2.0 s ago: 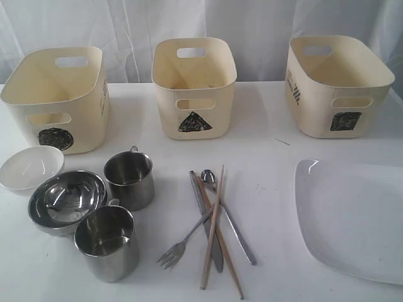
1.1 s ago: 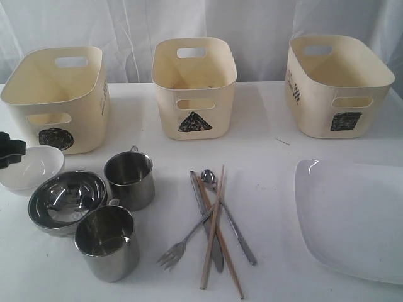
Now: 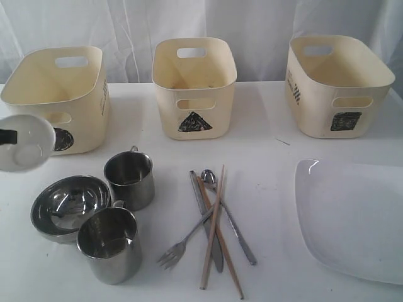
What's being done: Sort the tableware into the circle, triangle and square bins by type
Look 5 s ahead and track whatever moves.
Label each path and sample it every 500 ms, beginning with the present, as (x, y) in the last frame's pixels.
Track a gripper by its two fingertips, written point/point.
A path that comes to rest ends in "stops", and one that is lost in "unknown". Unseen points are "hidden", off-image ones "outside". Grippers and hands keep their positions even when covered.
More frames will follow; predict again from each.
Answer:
white ceramic bowl: (23, 143) hidden (28, 28) (71, 103) (71, 104) (71, 104) (71, 104) (71, 104) (71, 104) (71, 104) hidden
steel bowl: (71, 209) (71, 209) (71, 209) (71, 209) (71, 209) (71, 209) (71, 209) (71, 209) (64, 208) (56, 207) (54, 179)
left gripper: (17, 136)/(16, 141) outside (26, 40)/(25, 45) (28, 14)/(13, 25) (69, 72)/(67, 78) outside outside (42, 189)/(31, 202) (46, 190)/(35, 202) (50, 191)/(40, 202) (53, 169)/(43, 179)

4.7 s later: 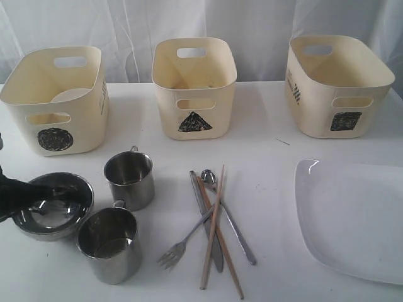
steel bowl: (53, 206) (54, 161) (55, 115) (57, 70) (57, 92) (56, 104) (55, 110) stops
steel mug: (110, 244) (110, 244) (110, 244) (110, 244) (110, 244) (110, 244) (104, 241) (96, 237) (91, 234) hidden hidden
left gripper: (52, 191)/(42, 203) (54, 154)/(44, 163) (56, 117)/(47, 124) (58, 79)/(50, 85) (62, 97)/(55, 104) (67, 101)/(62, 108) (72, 134)/(66, 145) (78, 186)/(69, 202) (82, 218)/(71, 237) outside outside

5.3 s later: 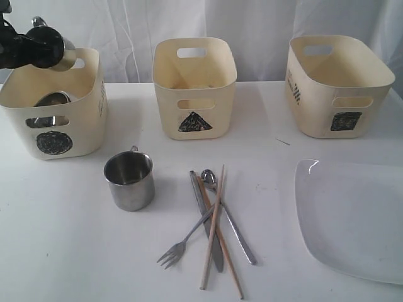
steel mug: (53, 47) (55, 92) stops
steel mug: (130, 180) (130, 180) (130, 180) (130, 180) (130, 180) (130, 180) (130, 180) (107, 119) (69, 17) (72, 41) (76, 66)
left gripper: (54, 49)/(48, 60) (50, 24)/(35, 35) (79, 90)/(73, 97) (74, 122)/(72, 129) (64, 137)/(59, 146) (97, 168)/(91, 178) (127, 174)/(117, 187) (113, 110)/(101, 125) (71, 9)/(60, 24) (68, 23)/(53, 36) (66, 37)/(45, 48)

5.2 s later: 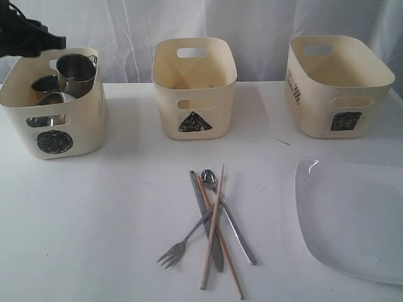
right gripper: outside outside outside outside outside outside outside outside (253, 171)/(257, 178) (208, 211)/(215, 212) (207, 218)/(214, 219)

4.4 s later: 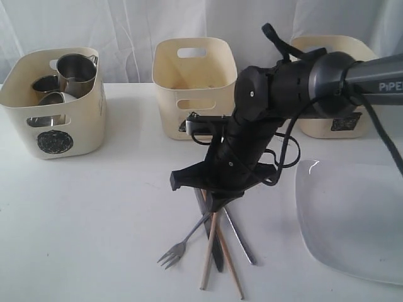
wooden chopstick: (213, 228) (211, 229) (209, 229) (212, 229) (215, 191) (215, 129) (216, 66) (211, 60) (202, 90) (200, 96) (200, 96)
long steel spoon: (228, 214) (228, 213) (229, 213) (231, 207) (232, 203) stops
steel table knife: (207, 222) (205, 222) (202, 223) (197, 223) stops
right gripper: (208, 209)/(215, 211) (207, 217)/(214, 218) (206, 224)/(213, 224) (208, 227)/(215, 228) (210, 189)/(217, 191) (212, 125)/(217, 128) (213, 61)/(217, 65) (213, 44)/(216, 50) (212, 60)/(214, 67) (250, 109)/(256, 114) (222, 162)/(244, 166)

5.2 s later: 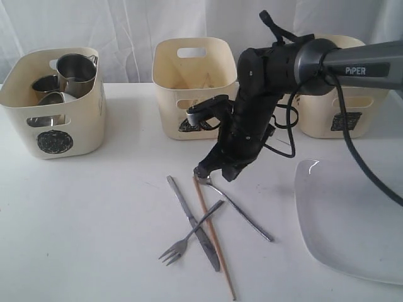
long steel spoon: (232, 203) (232, 203) (231, 204) (224, 185) (202, 93) (192, 40) (193, 93) hidden hidden (190, 103) (190, 103)
right gripper: (198, 175)/(229, 179) (194, 172)/(215, 182) (192, 182)/(216, 191) (186, 171)/(211, 178) (179, 82)/(196, 88) (188, 33)/(195, 36) (201, 75)/(207, 77) (186, 154)/(198, 160) (192, 206)/(209, 208) (201, 232)/(221, 233) (203, 232)/(221, 236)

